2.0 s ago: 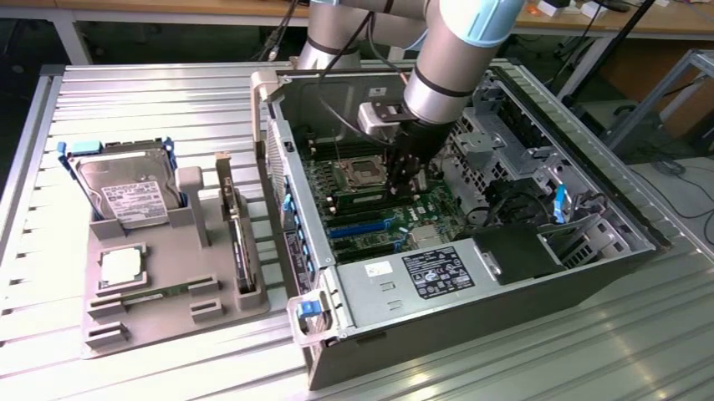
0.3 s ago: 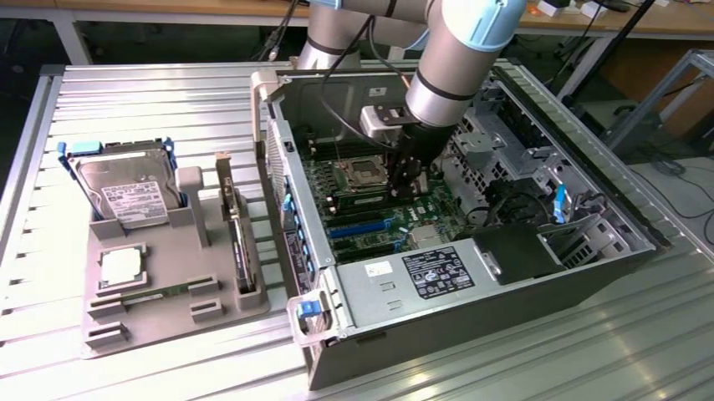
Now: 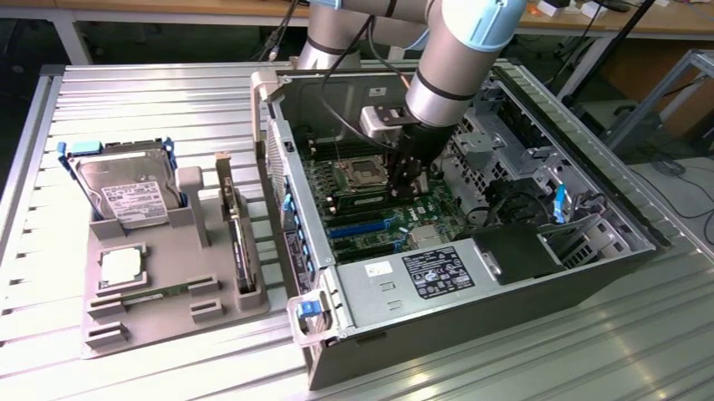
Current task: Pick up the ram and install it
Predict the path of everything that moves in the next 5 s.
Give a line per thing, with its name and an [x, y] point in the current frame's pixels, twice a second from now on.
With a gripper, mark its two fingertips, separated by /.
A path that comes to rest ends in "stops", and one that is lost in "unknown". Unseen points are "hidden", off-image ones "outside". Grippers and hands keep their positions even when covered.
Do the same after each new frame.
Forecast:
gripper: [390, 196]/[391, 198] [389, 198]/[390, 200] [388, 195]/[391, 203] [392, 182]/[396, 191] [400, 168]/[401, 168] [403, 159]/[403, 160] [403, 159]/[403, 159] [413, 158]/[414, 158] [417, 169]/[417, 169] [418, 175]/[418, 176] [414, 182]/[414, 182]

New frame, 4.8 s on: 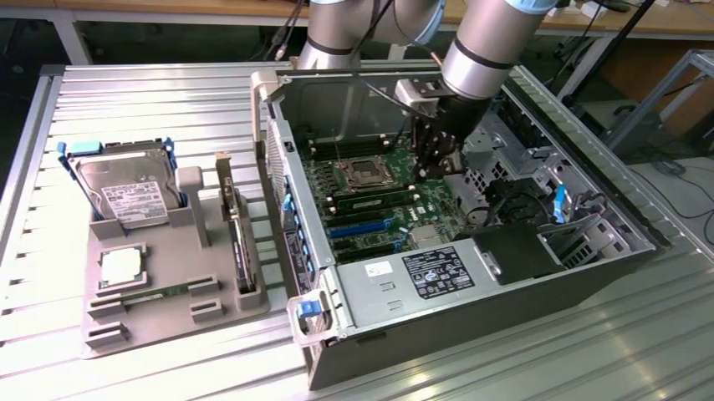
gripper: [417, 179]/[417, 179] [411, 185]/[411, 185] [411, 190]/[411, 190] [409, 186]/[409, 186] [391, 188]/[391, 188] [366, 193]/[366, 193] [351, 196]/[351, 196] [345, 193]/[345, 194] [344, 197]/[344, 197] stops

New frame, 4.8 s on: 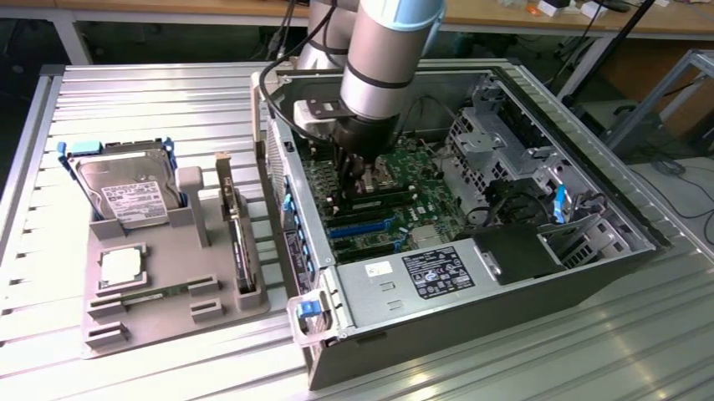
gripper: [342, 202]/[342, 203] [344, 196]/[344, 196] [353, 190]/[353, 190] [370, 188]/[370, 188] [384, 185]/[384, 186] [402, 183]/[403, 183] [413, 171]/[413, 172] [419, 156]/[420, 157] stops

